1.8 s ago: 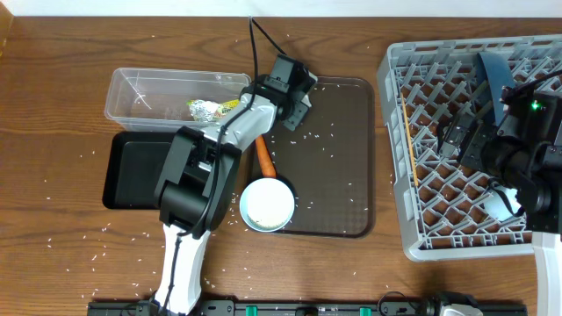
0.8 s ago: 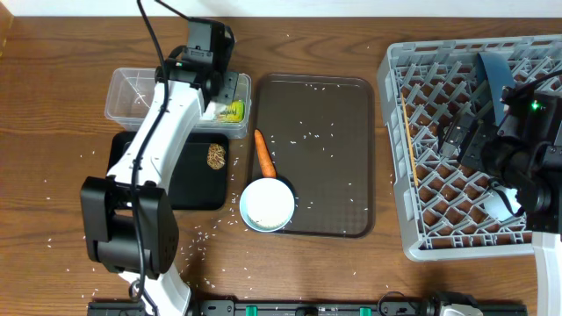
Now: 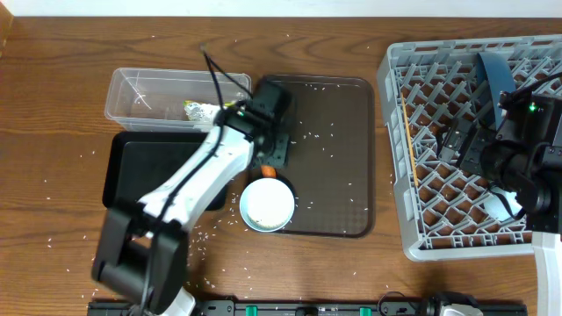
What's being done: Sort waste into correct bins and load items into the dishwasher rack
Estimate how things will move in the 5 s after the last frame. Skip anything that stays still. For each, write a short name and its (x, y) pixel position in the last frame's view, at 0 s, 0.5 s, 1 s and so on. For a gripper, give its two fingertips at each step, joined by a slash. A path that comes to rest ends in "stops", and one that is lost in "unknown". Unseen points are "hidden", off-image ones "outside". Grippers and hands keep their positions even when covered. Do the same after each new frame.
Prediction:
orange carrot: (264, 155) (264, 155) (268, 154) (265, 140) (204, 174) (205, 178) stops
light blue bowl: (267, 205) (267, 205) (267, 205) (267, 205) (267, 205) (267, 205) (267, 205) (267, 205) (271, 198) (278, 186) hidden
robot's left gripper: (256, 151)/(281, 155) (263, 158)/(279, 160) (271, 160)/(282, 161) (271, 136)/(281, 138) (199, 176)/(209, 177) (186, 185)/(207, 182) (210, 174)/(235, 175) (275, 194)/(296, 204) (288, 211)/(297, 216) (305, 195)/(307, 196) (305, 192)/(306, 193)

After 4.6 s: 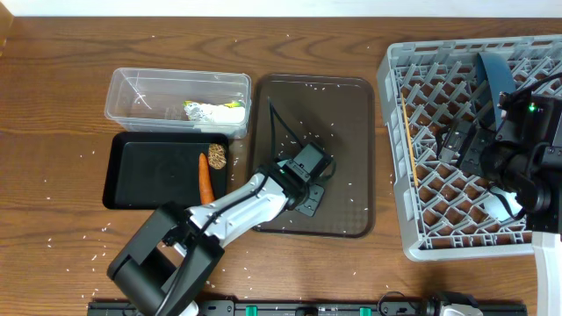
light blue bowl: (279, 184) hidden (205, 164) (183, 161) (186, 162) (183, 159) (182, 161) (181, 160) (200, 152) (278, 113) (378, 92)
white rice: hidden hidden (202, 167) (169, 184) (170, 180) stops
robot's left gripper: (305, 195)/(308, 197) (305, 187)/(306, 188) (226, 153)/(226, 152) (189, 153)/(189, 153) (190, 159)/(191, 159) (188, 157)/(189, 158) (186, 157)/(186, 157) (184, 154)/(184, 154) (196, 151)/(196, 151) (298, 97)/(298, 98) (396, 86)/(396, 86)
robot's right gripper: (438, 134)/(487, 152) (438, 134)/(487, 152) (438, 134)/(487, 152) (438, 135)/(487, 152) (438, 135)/(487, 153) (438, 134)/(487, 152) (438, 134)/(487, 152) (438, 134)/(487, 152) (439, 133)/(487, 151) (457, 131)/(507, 154) (512, 137)/(557, 176)

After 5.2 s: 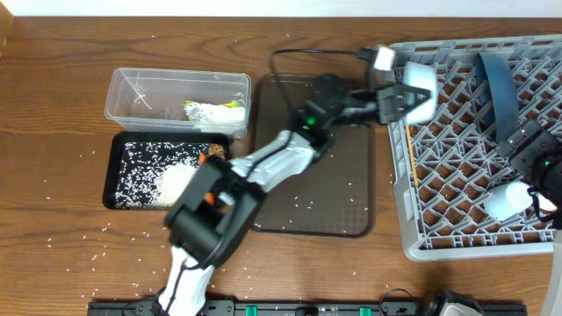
light blue bowl: (420, 92) (421, 111) (411, 111) stops
robot's left gripper: (433, 91)/(433, 92) (431, 108)/(433, 107) (400, 103)/(413, 94) (342, 98)/(362, 80) (185, 120)/(234, 115) (124, 139)/(184, 133) stops
robot's right gripper: (513, 138)/(557, 176) (511, 140)/(556, 179) (511, 140)/(556, 179) (481, 127)/(527, 154) (430, 161)/(481, 152) (425, 180)/(473, 174) (415, 197)/(469, 175) (402, 210)/(454, 182) (380, 207)/(422, 181) (379, 200)/(421, 175) (379, 200)/(421, 175)

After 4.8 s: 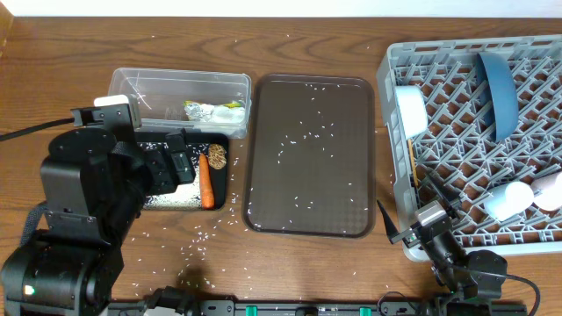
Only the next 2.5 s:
robot's left gripper: (124, 140)/(183, 133) (115, 133)/(177, 126) (131, 162)/(187, 160) (146, 180)/(196, 179) (162, 180)/(208, 179) (162, 180)/(208, 179)

